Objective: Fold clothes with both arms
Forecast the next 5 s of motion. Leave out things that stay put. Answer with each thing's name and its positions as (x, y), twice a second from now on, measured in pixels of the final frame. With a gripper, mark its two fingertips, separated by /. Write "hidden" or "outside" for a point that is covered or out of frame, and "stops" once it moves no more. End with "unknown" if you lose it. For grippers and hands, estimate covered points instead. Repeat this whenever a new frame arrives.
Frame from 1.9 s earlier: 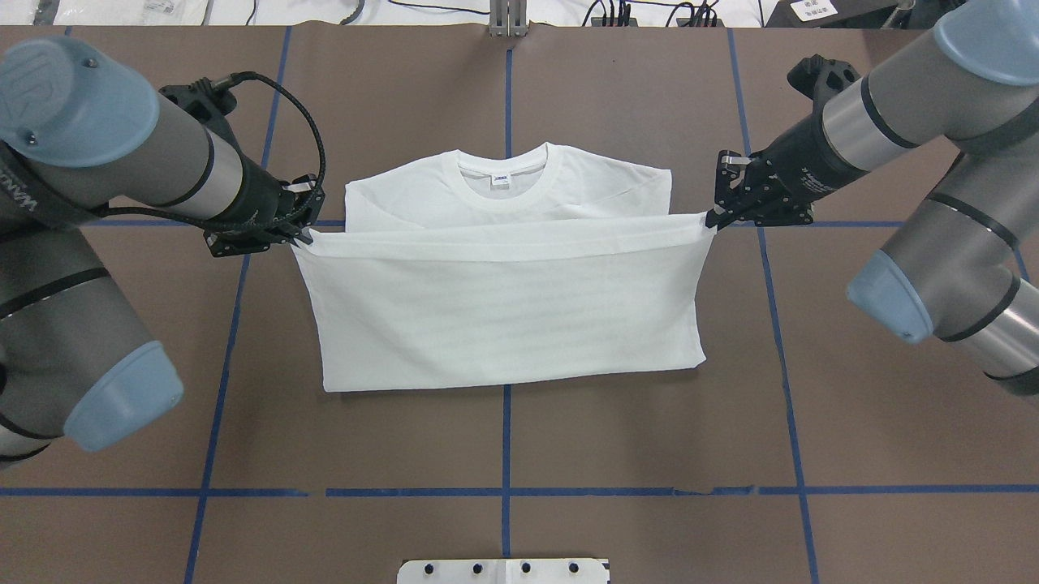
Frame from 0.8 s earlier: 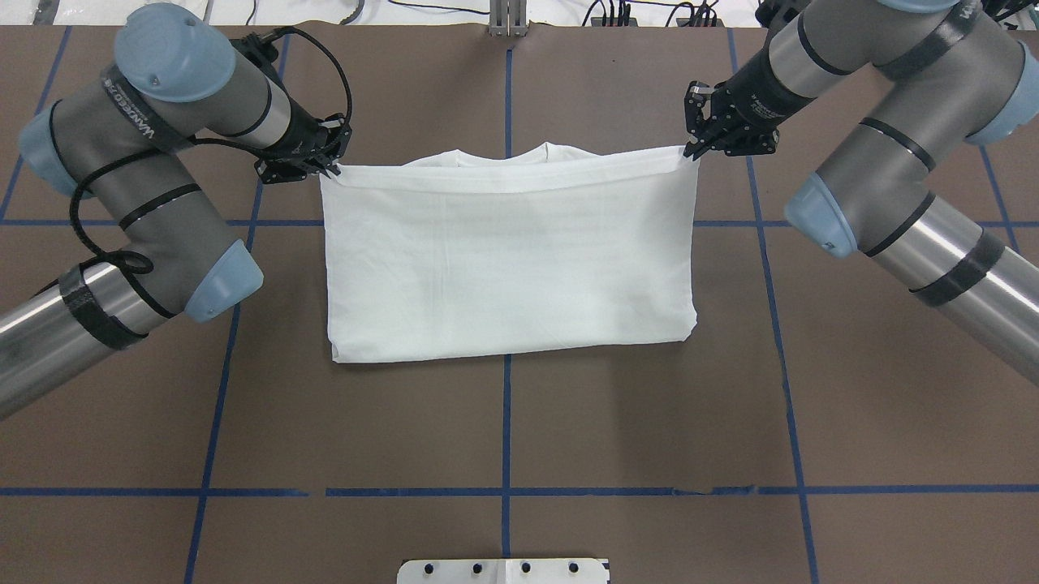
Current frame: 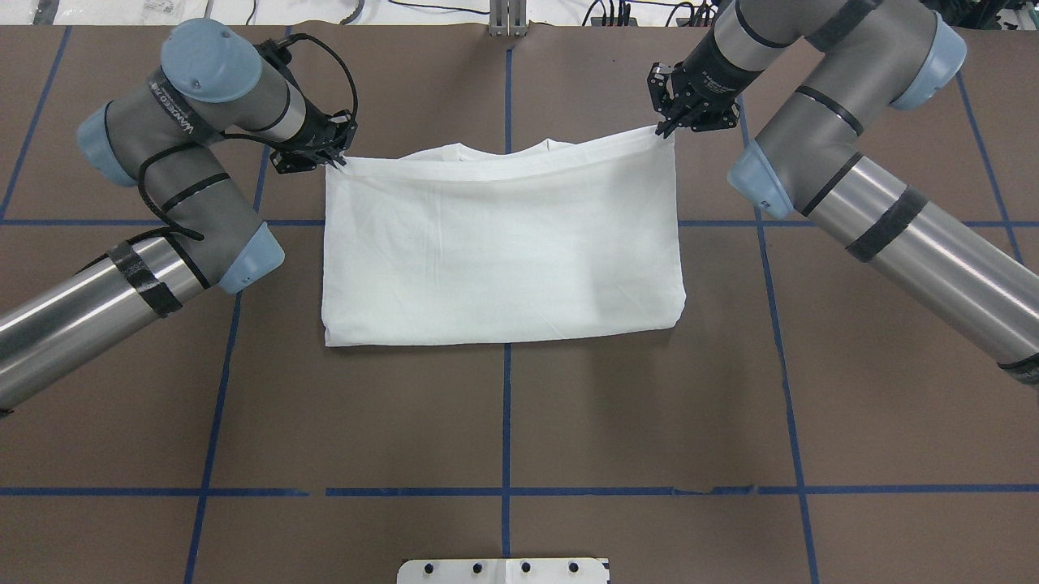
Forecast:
white T-shirt: (505, 243) (505, 243) (505, 245) (505, 247) (505, 247) (505, 247) (505, 247) (505, 247) (516, 254) (558, 283) (604, 332)
robot's left gripper: (341, 161)/(343, 160) (349, 154)/(351, 153) (348, 155)/(355, 150) (324, 160)/(368, 134) (315, 155)/(364, 125) (309, 151)/(361, 119) (308, 150)/(360, 118) (306, 152)/(358, 120) (306, 151)/(358, 119) (310, 145)/(362, 113) (313, 140)/(365, 107)
robot's right gripper: (659, 130)/(661, 131) (660, 131)/(662, 132) (660, 136)/(666, 139) (646, 134)/(687, 153) (634, 192)/(690, 211) (650, 265)/(707, 280) (638, 302)/(694, 313) (638, 313)/(682, 321) (661, 318)/(663, 318) (722, 345)/(724, 346) (753, 449)/(755, 449)

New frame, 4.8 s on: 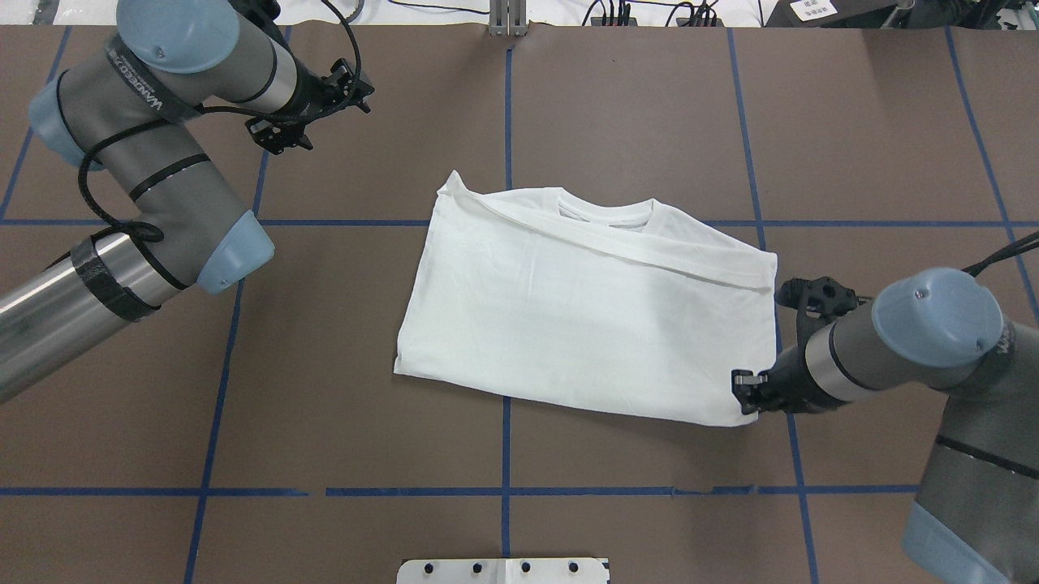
white T-shirt: (588, 303) (641, 393) (665, 439) (669, 448) (669, 448) (669, 448) (669, 448) (669, 448) (669, 448) (669, 448) (647, 427)
robot's left gripper: (312, 142)/(364, 108) (314, 137)/(367, 103) (317, 129)/(370, 95) (324, 136)/(378, 102) (383, 244)/(437, 212) (433, 378)/(487, 345) (441, 424)/(496, 394) (444, 431)/(496, 404) (453, 425)/(493, 404) (468, 412)/(482, 405) (472, 388)/(473, 387)
robot's right gripper: (746, 403)/(748, 403) (779, 549)/(781, 550) outside (732, 579)/outside (698, 373)/(762, 400) (700, 271)/(760, 306) (697, 262)/(757, 297) (699, 262)/(759, 298) (701, 262)/(760, 298) (703, 260)/(763, 296) (707, 255)/(767, 292)

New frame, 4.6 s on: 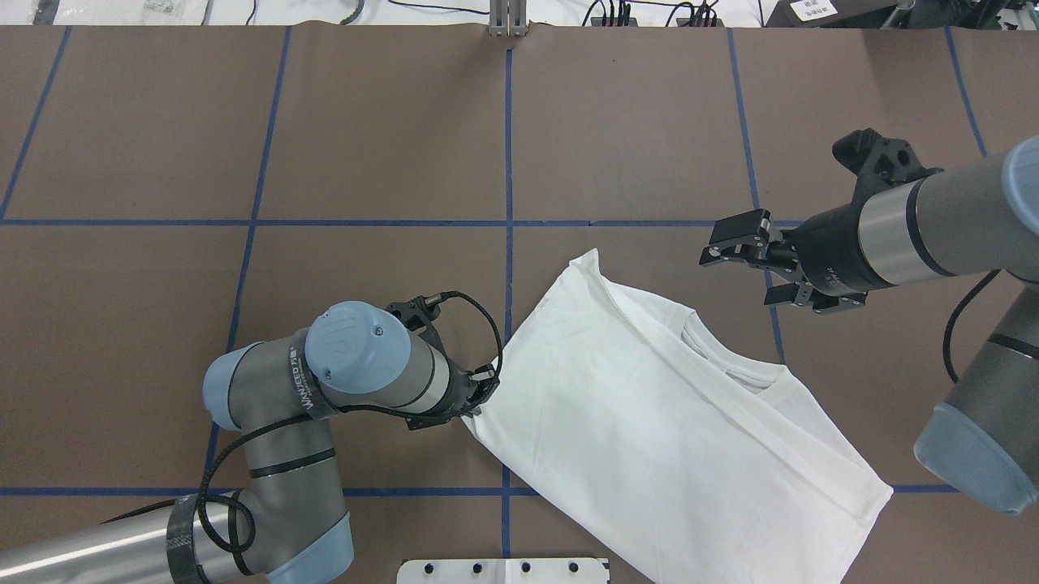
white T-shirt: (669, 448) (643, 424) (618, 399) (574, 356) (538, 315) (524, 294) (521, 283) stops
robot's left gripper: (472, 410)/(480, 406) (470, 382)/(472, 381) (446, 307)/(448, 306) (405, 241)/(406, 241) (408, 180)/(409, 179) (426, 127)/(428, 127) (424, 118)/(446, 110) (381, 102)/(430, 82) (315, 112)/(365, 95) (276, 130)/(324, 113) (253, 128)/(302, 113)
robot's right gripper: (704, 260)/(763, 296) (708, 255)/(767, 291) (713, 242)/(771, 279) (696, 225)/(753, 263) (685, 218)/(743, 256) (680, 214)/(737, 252) (680, 213)/(737, 252) (663, 203)/(722, 238) (624, 188)/(687, 208) (599, 176)/(661, 190) (575, 141)/(634, 148)

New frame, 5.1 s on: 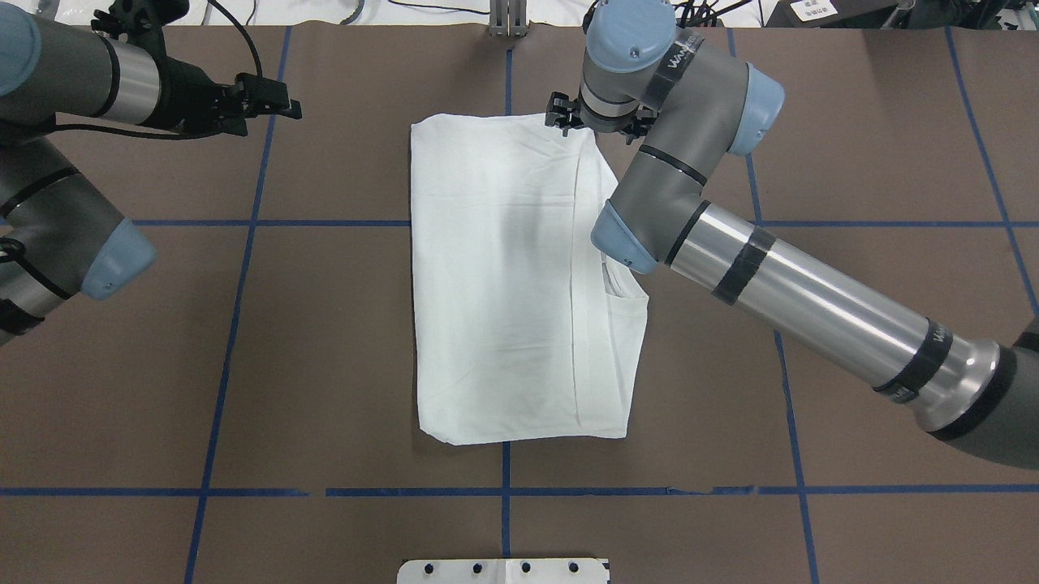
robot's right gripper: (569, 132)/(627, 139) (565, 124)/(621, 127) (565, 129)/(619, 129) (570, 140)/(623, 138) (573, 145)/(626, 140) (578, 147)/(631, 141) (579, 147)/(631, 140) (578, 146)/(631, 140) (581, 149)/(634, 142) (587, 150)/(639, 142) (610, 140)/(662, 130)

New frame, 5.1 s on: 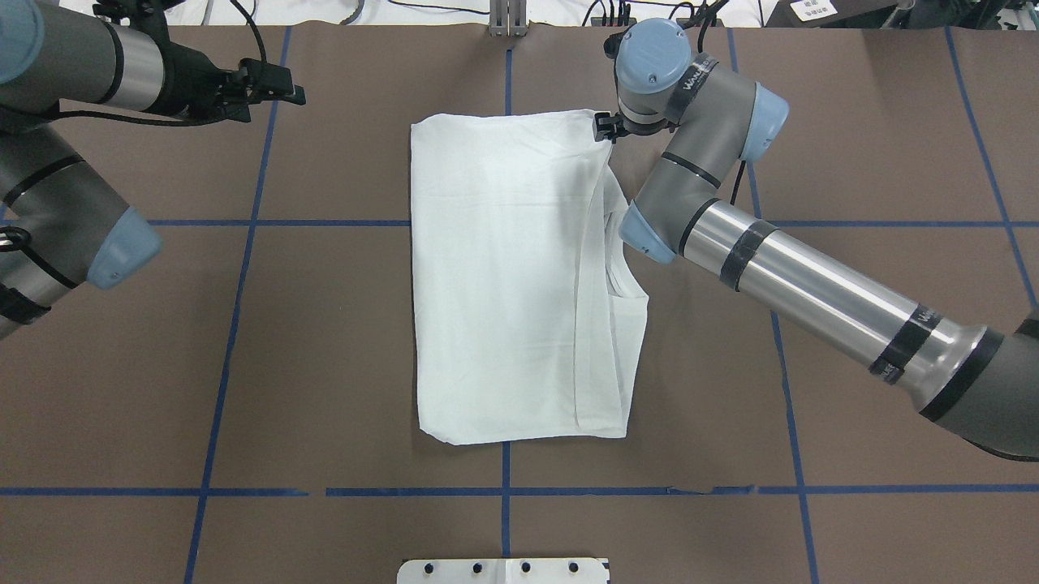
robot's right gripper: (617, 138)/(670, 127) (624, 134)/(677, 122) (585, 126)/(640, 118) (571, 153)/(625, 145) (574, 176)/(628, 167) (580, 186)/(634, 177) (596, 195)/(650, 184) (625, 199)/(679, 187) (624, 193)/(678, 181) (599, 189)/(654, 178) (584, 214)/(640, 203)

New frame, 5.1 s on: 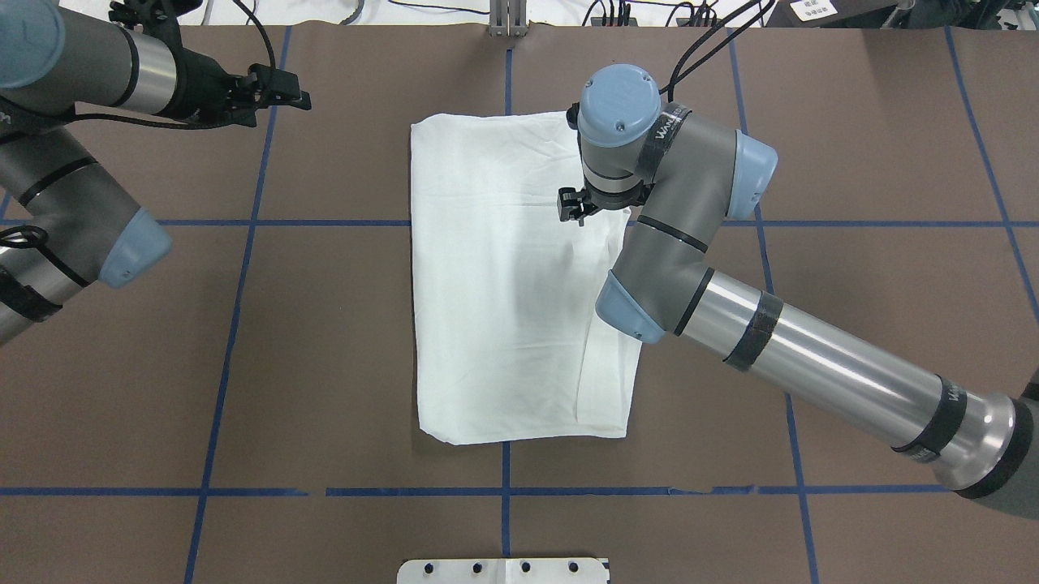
robot's left gripper: (258, 118)/(308, 103) (257, 116)/(307, 101) (257, 114)/(307, 99) (260, 119)/(310, 104) (263, 119)/(313, 105) (264, 119)/(315, 104) (267, 132)/(318, 116) (315, 232)/(367, 204) (403, 382)/(455, 346) (420, 452)/(471, 415) (418, 455)/(468, 419)
robot's right gripper: (584, 220)/(640, 209) (583, 246)/(640, 234) (597, 262)/(653, 250) (622, 285)/(681, 272) (643, 300)/(701, 287) (639, 299)/(699, 285) (638, 298)/(702, 283) (642, 309)/(711, 296) (648, 294)/(720, 288) (652, 282)/(725, 280) (650, 279)/(722, 277)

